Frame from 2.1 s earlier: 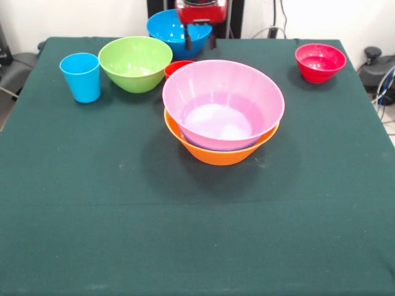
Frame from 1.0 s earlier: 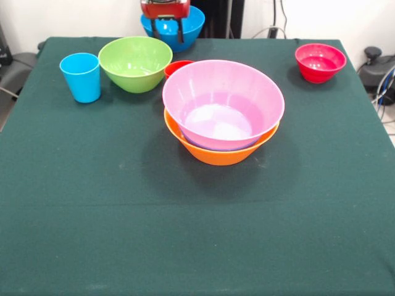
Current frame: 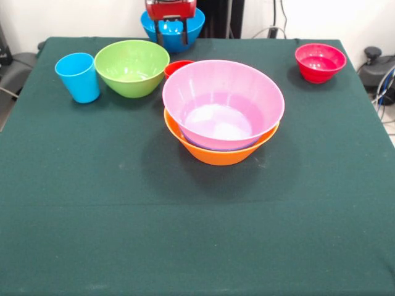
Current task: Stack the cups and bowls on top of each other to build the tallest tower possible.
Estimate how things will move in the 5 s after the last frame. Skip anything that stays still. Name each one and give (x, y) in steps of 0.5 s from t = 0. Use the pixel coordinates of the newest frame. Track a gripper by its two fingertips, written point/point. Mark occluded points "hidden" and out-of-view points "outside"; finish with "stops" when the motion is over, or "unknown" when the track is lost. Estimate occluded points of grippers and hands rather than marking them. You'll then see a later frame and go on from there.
gripper: (185, 45)/(167, 46) (182, 42)/(164, 42) (187, 39)/(168, 39) (194, 38)/(175, 38) (192, 33)/(174, 32) (181, 25)/(164, 23) (177, 22)/(160, 20) (172, 19)/(156, 17) (162, 19)/(145, 16) (152, 23)/(136, 21) (153, 29)/(137, 30)

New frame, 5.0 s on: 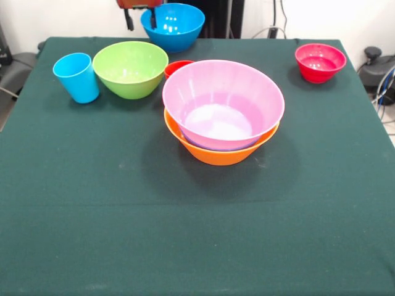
blue bowl: (173, 27) (181, 26) (186, 28) (191, 31) (215, 37) (251, 35) (267, 31) (273, 33) (279, 41) (283, 54) (287, 54)
gripper: (155, 30)/(138, 32) (161, 36)/(161, 36) (165, 39)/(165, 39) (170, 40)/(170, 40) (192, 38)/(192, 38) (226, 30)/(226, 30) (242, 27)/(242, 27) (246, 28)/(246, 28) (249, 35)/(249, 35) (250, 50)/(250, 50) (253, 48)/(253, 48)

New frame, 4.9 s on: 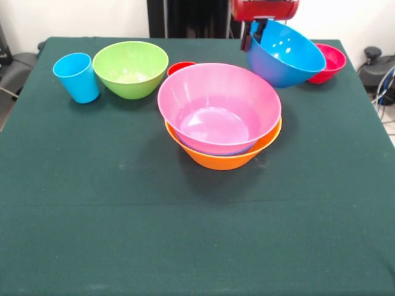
blue bowl: (286, 54) (290, 52) (294, 48) (288, 51) (276, 69) (278, 104) (287, 135) (284, 138) (255, 111) (242, 77) (239, 69)
large pink bowl: (219, 109) (219, 109) (219, 109) (219, 109) (219, 109) (227, 105) (234, 102) (228, 101) (225, 99) stops
purple-blue bowl: (218, 126) (218, 126) (218, 126) (218, 126) (218, 126) (222, 125) (226, 125) (224, 125) stops
gripper: (252, 50)/(252, 50) (255, 42)/(255, 42) (260, 37)/(260, 37) (255, 37)/(255, 37) (232, 56)/(232, 56) (229, 99)/(229, 99) (237, 137)/(237, 137) (234, 136)/(234, 136) (206, 108)/(206, 108) (195, 73)/(195, 73) (199, 67)/(199, 67)

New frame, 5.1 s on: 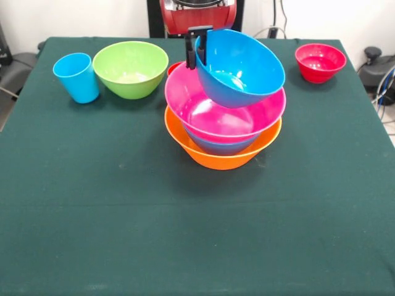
blue bowl: (239, 68) (216, 91) (225, 104) stops
gripper: (200, 67)/(200, 67) (203, 67)/(189, 68) (211, 66)/(187, 69) (215, 70)/(192, 73) (206, 51)/(183, 53) (183, 40)/(161, 42) (156, 42)/(135, 44) (150, 50)/(130, 52) (154, 54)/(135, 57) (157, 58)/(139, 61) (154, 55)/(134, 58)

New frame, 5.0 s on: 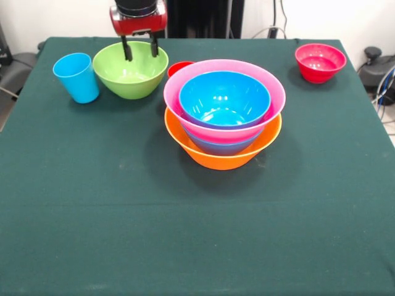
green bowl: (130, 70) (130, 70) (130, 70) (130, 70) (130, 70) (130, 70) (130, 70) (130, 70) (123, 71) (120, 71) (133, 49)
light blue cup: (77, 78) (77, 78) (77, 78) (77, 78) (77, 78) (77, 78) (77, 78) (74, 79) (45, 90) (43, 86) (42, 88)
gripper: (155, 56)/(136, 60) (152, 53)/(132, 56) (157, 51)/(138, 54) (173, 46)/(155, 50) (188, 46)/(170, 50) (177, 47)/(161, 51) (170, 61)/(155, 65) (160, 68)/(150, 71) (154, 69)/(153, 69) (153, 69)/(152, 69) (165, 52)/(165, 52)

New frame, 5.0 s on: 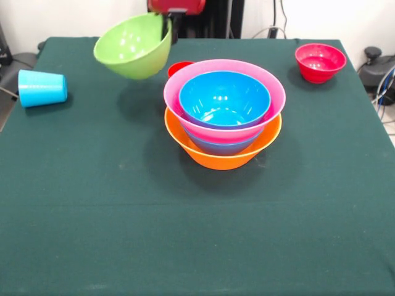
green bowl: (134, 47) (168, 11) (189, 1) (207, 22) (226, 57) (227, 80) (231, 96) (231, 99) (234, 94) (235, 90) (230, 96)
gripper: (170, 46)/(170, 46) (207, 8)/(207, 8) outside (247, 19)/(247, 19) (264, 53)/(264, 53) (280, 85)/(270, 87) (281, 92)/(275, 93) (279, 98)/(279, 98) (281, 85)/(281, 85) (284, 31)/(284, 31) outside

